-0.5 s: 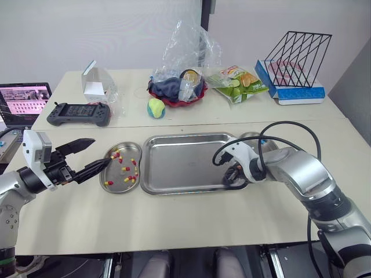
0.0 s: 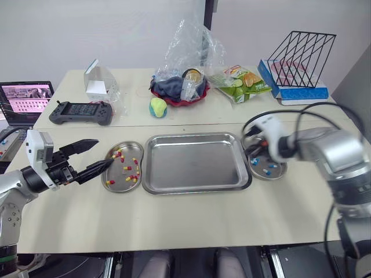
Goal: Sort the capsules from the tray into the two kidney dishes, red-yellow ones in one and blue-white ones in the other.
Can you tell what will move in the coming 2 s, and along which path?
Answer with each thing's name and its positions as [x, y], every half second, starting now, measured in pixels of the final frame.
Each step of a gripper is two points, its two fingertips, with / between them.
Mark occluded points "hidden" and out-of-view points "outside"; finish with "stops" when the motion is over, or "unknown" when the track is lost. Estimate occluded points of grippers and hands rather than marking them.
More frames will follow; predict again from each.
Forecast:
blue-white capsule: [246, 153] [263, 144] [260, 143] [256, 142] [252, 141]
left gripper: [99, 141]/[114, 159] [101, 139]/[116, 159] [86, 145]/[104, 162] [71, 151]/[92, 165] [57, 156]/[81, 169]
right gripper: [245, 153]/[246, 151] [262, 144]/[264, 142] [274, 146]/[281, 142] [286, 148]/[298, 143] [297, 150]/[315, 143]

